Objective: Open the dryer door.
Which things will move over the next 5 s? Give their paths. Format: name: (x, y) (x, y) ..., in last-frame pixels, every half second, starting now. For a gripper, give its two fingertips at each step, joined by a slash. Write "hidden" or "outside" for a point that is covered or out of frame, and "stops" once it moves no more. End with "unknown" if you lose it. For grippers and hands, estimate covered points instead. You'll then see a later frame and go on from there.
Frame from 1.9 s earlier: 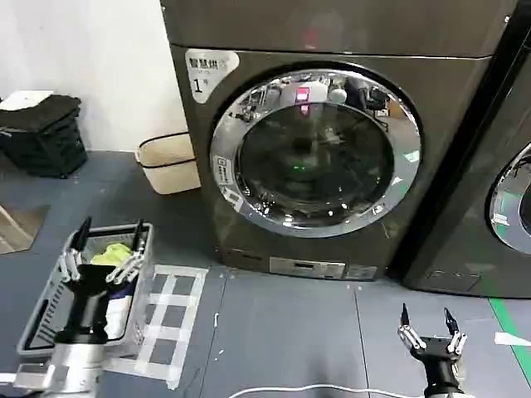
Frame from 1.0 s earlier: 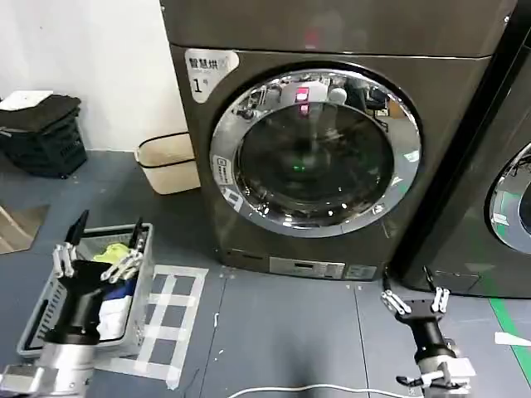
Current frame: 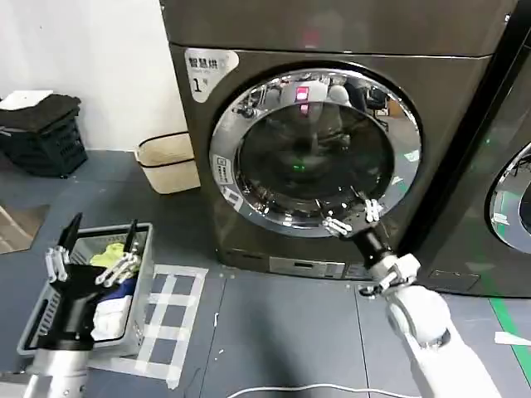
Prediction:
round chrome-rimmed glass dryer door: (316, 153) (316, 153) (316, 153) (316, 153) (316, 153) (316, 153) (316, 153) (315, 154) (315, 156) (314, 160) (313, 164)
left gripper: (80, 213)/(135, 219) (81, 213)/(136, 219) (81, 212)/(137, 220) (81, 212)/(138, 220) (81, 212)/(138, 220) (81, 212)/(138, 220) (81, 212)/(138, 220) (80, 211)/(138, 219) (81, 211)/(138, 219) (86, 205)/(140, 214) (94, 196)/(144, 207)
right gripper: (317, 199)/(351, 187) (292, 193)/(323, 177) (267, 186)/(295, 168) (247, 182)/(273, 162) (235, 182)/(260, 161) (224, 182)/(247, 160) (215, 183)/(237, 160) (209, 187)/(232, 163) (207, 192)/(230, 167) (208, 202)/(231, 174) (211, 216)/(232, 185)

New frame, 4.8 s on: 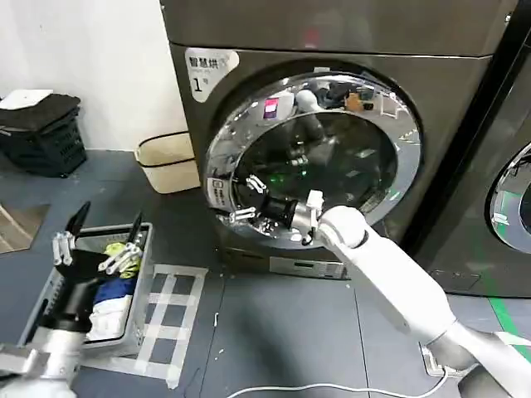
round chrome-rimmed glass dryer door: (313, 162) (313, 169) (312, 177) (315, 188) (320, 196) (325, 202) (330, 207) (334, 212) (361, 234) (428, 256) (473, 261)
left gripper: (90, 201)/(142, 211) (100, 190)/(146, 202) (119, 177)/(160, 194) (149, 173)/(183, 194) (181, 179)/(209, 204) (211, 187)/(236, 215) (246, 189)/(265, 219) (279, 194)/(295, 224) (315, 206)/(331, 257) (357, 228)/(370, 284) (404, 249)/(412, 301)
right gripper: (209, 208)/(231, 179) (213, 228)/(233, 193) (225, 254)/(236, 212) (240, 283)/(246, 229) (266, 294)/(264, 240) (294, 301)/(283, 249) (345, 322)/(339, 268) (401, 351)/(404, 296) outside outside outside

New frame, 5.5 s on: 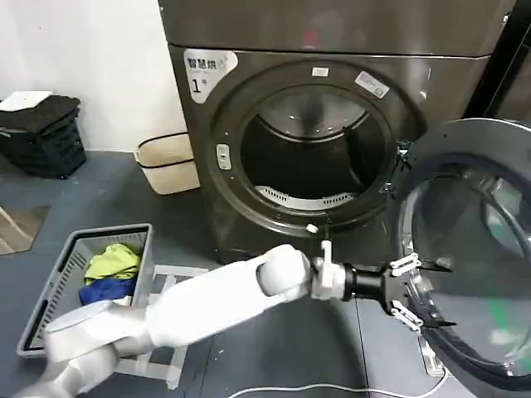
round chrome-rimmed glass dryer door: (492, 260) (501, 254) (508, 243) (509, 225) (505, 210) (506, 215) (508, 227) stops
left gripper: (452, 269)/(456, 324) (493, 278)/(497, 331) (502, 266)/(507, 314) (470, 234)/(480, 275) (452, 222)/(470, 264) (483, 244)/(499, 297) (488, 274)/(492, 333) (377, 268)/(383, 324) (270, 268)/(267, 318) (197, 261)/(184, 298) (130, 250)/(114, 278)

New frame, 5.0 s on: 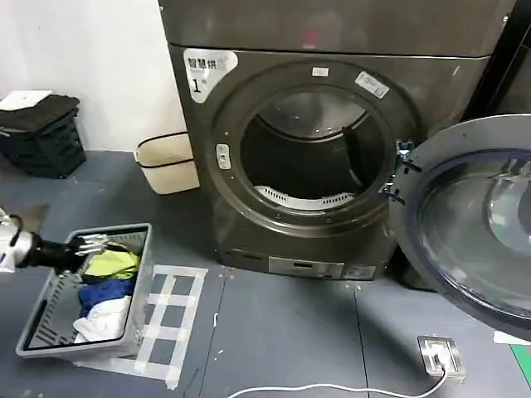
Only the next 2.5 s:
left gripper: (130, 250)/(114, 278) (106, 249)/(82, 272) (87, 249)/(57, 267) (88, 252)/(60, 269) (89, 255)/(63, 271) (90, 257)/(65, 272)

